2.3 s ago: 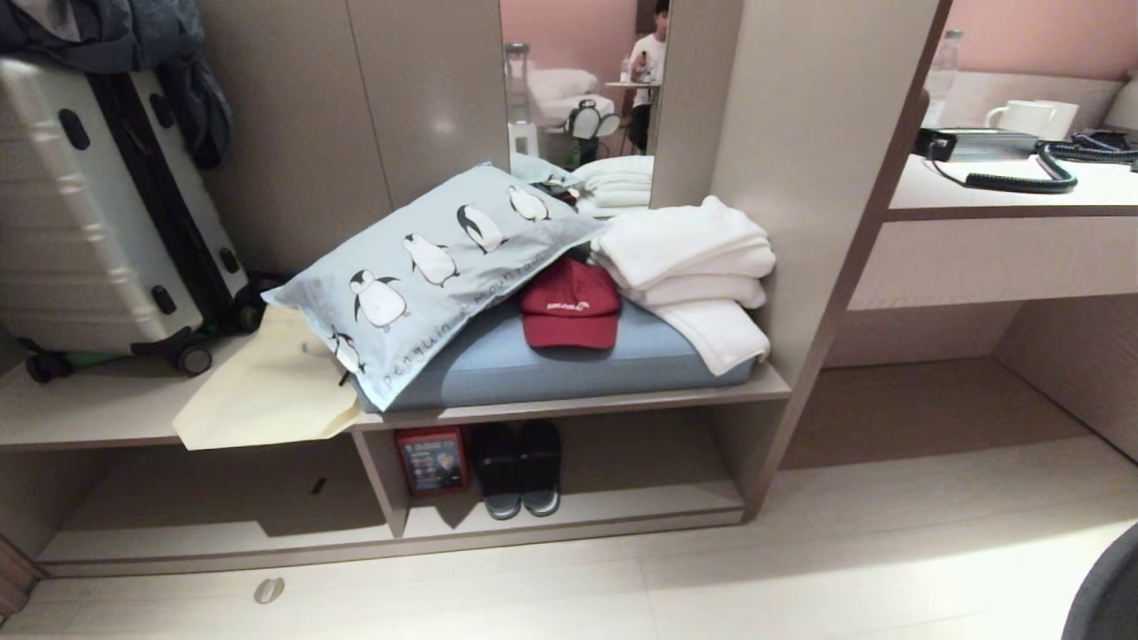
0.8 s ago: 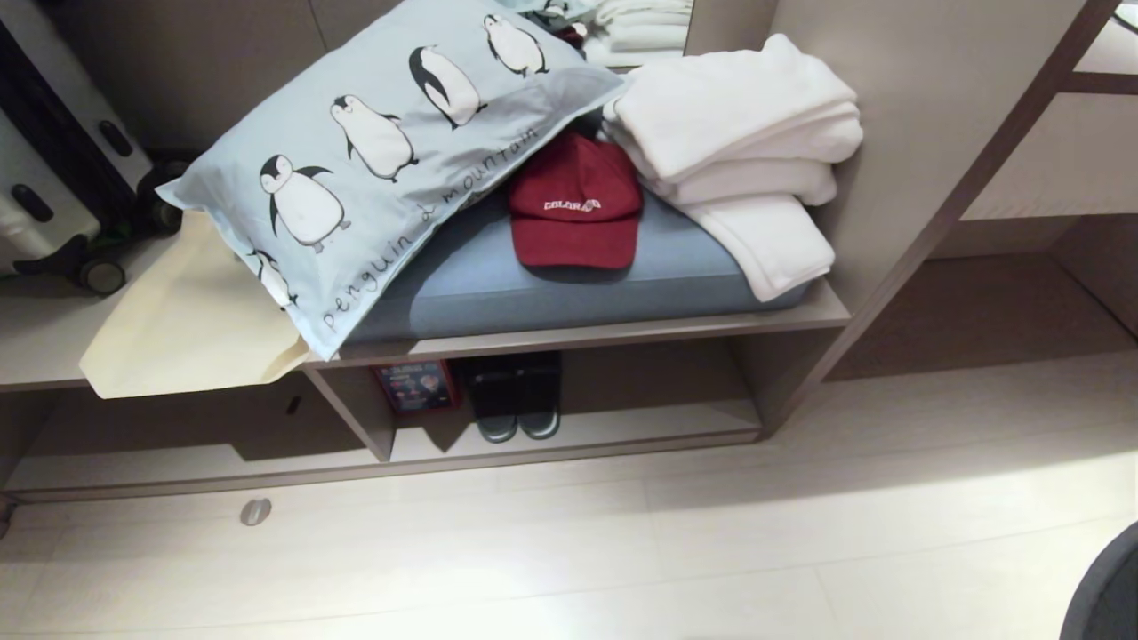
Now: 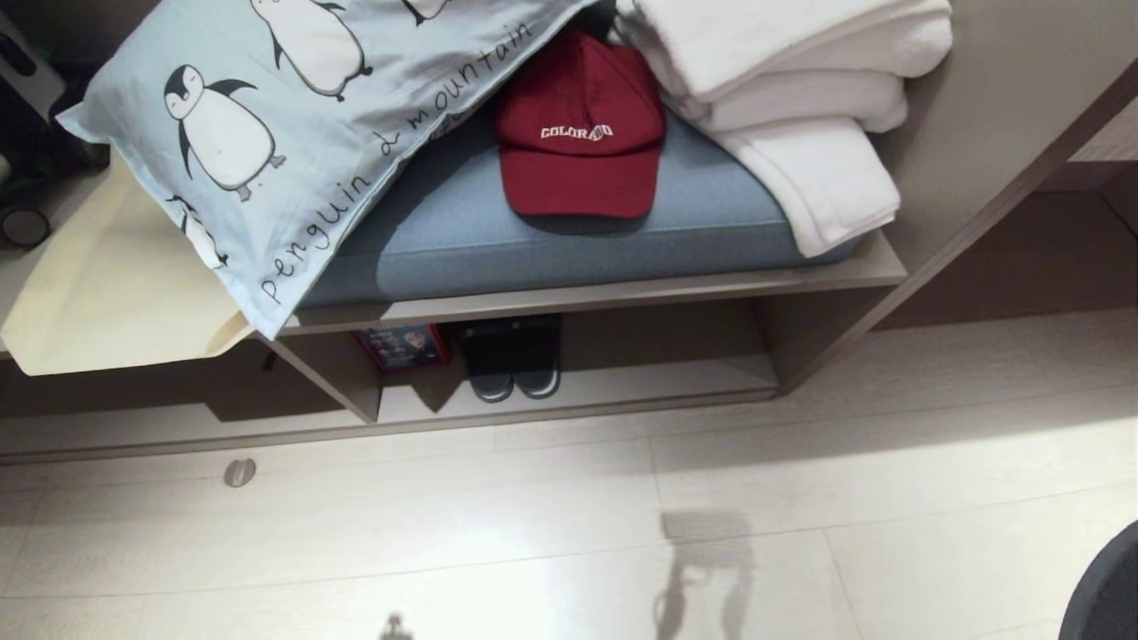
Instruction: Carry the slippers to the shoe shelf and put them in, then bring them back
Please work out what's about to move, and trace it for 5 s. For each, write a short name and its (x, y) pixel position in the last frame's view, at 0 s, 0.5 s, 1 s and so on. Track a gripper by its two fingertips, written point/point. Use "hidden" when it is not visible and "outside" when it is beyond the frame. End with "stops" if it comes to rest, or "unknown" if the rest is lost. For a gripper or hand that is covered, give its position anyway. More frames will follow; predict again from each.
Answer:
pair of dark fabric slippers: (1113, 601) (1113, 601) (1113, 601) (1113, 601) (1113, 601) (1113, 601) (1113, 601) (1113, 601) (1083, 510) (1046, 397) (1011, 282)
robot's right gripper: outside outside outside outside outside outside outside outside outside (1072, 452)/(1076, 450) (999, 253)/(1004, 252)

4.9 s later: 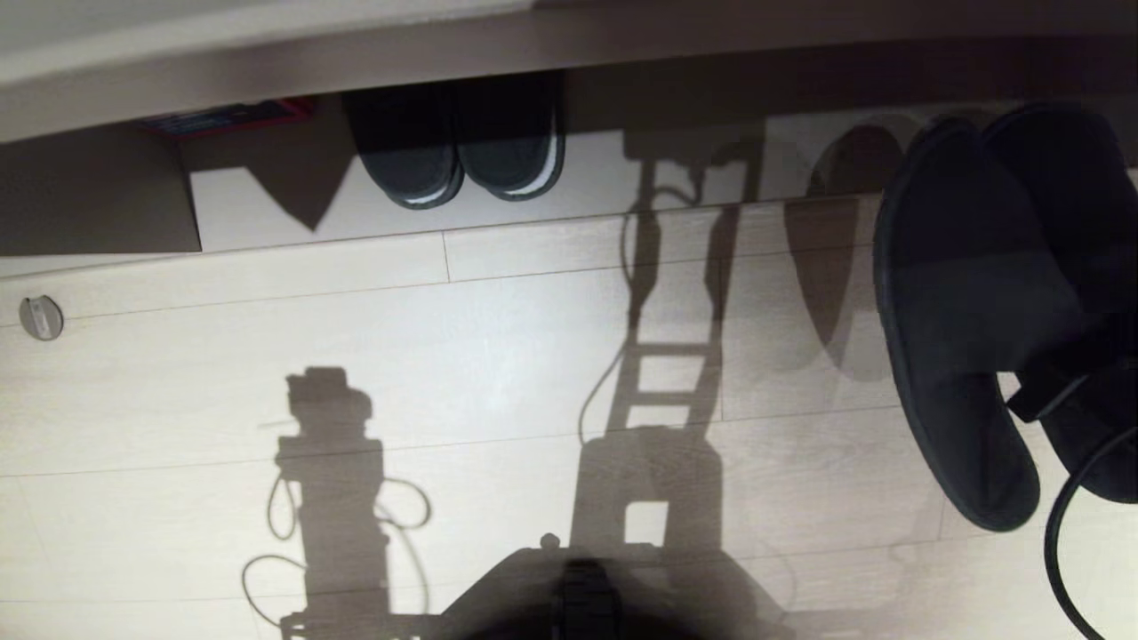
pair of dark fabric slippers: (1014, 299) (990, 187) (953, 125) (913, 103) (900, 103) (893, 106) (893, 114) stops
robot's right gripper: (1005, 266)/(1009, 264) (980, 146)/(984, 145) (960, 35)/(964, 34) (920, 23)/(924, 22) (889, 24)/(929, 20) (871, 33)/(948, 24) (871, 39)/(965, 27) (866, 84)/(967, 67) (877, 116)/(985, 92) (920, 167)/(1035, 137) (991, 238)/(1113, 199)

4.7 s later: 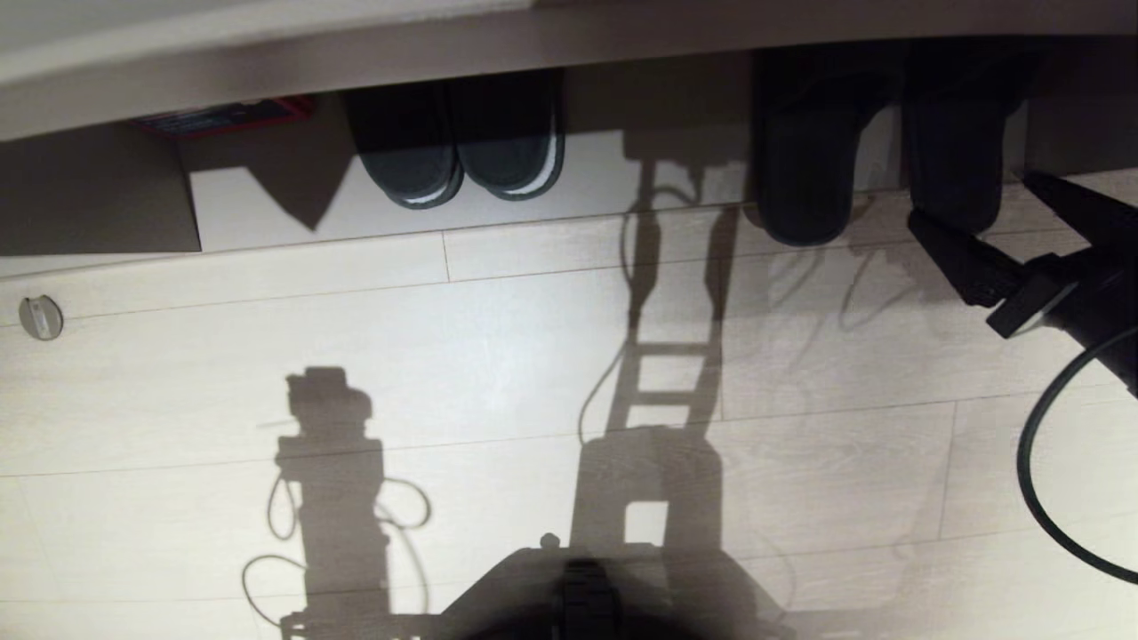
robot's right gripper: (936, 199)/(1053, 165) (1014, 256)/(1136, 215) outside outside outside outside outside outside outside outside (996, 146)/(1082, 125)

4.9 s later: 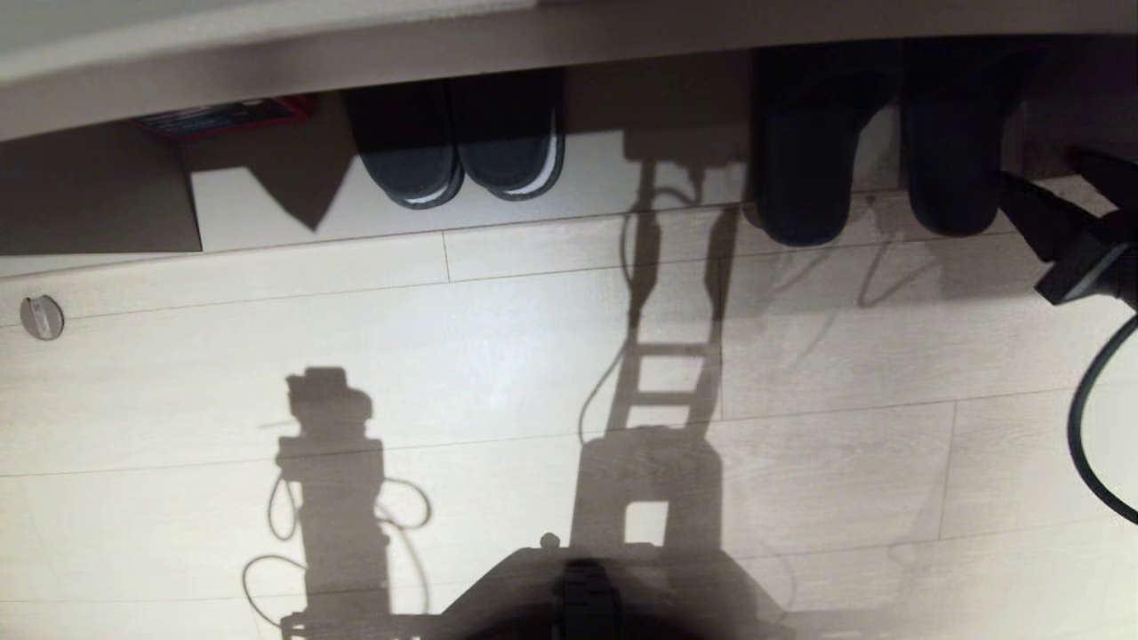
pair of dark fabric slippers: (893, 117) (893, 117) (893, 117) (893, 117) (899, 108) (910, 128) (959, 219) (1055, 334) (1083, 421) (1076, 505) (1068, 590)
robot's right gripper: (1013, 159)/(1092, 140) (910, 109)/(1015, 88) (880, 69)/(995, 54) (859, 31)/(975, 20) (869, 10)/(938, 4) (891, 26)/(896, 25) (925, 155)/(930, 154) (1090, 295)/(1096, 294) outside outside outside

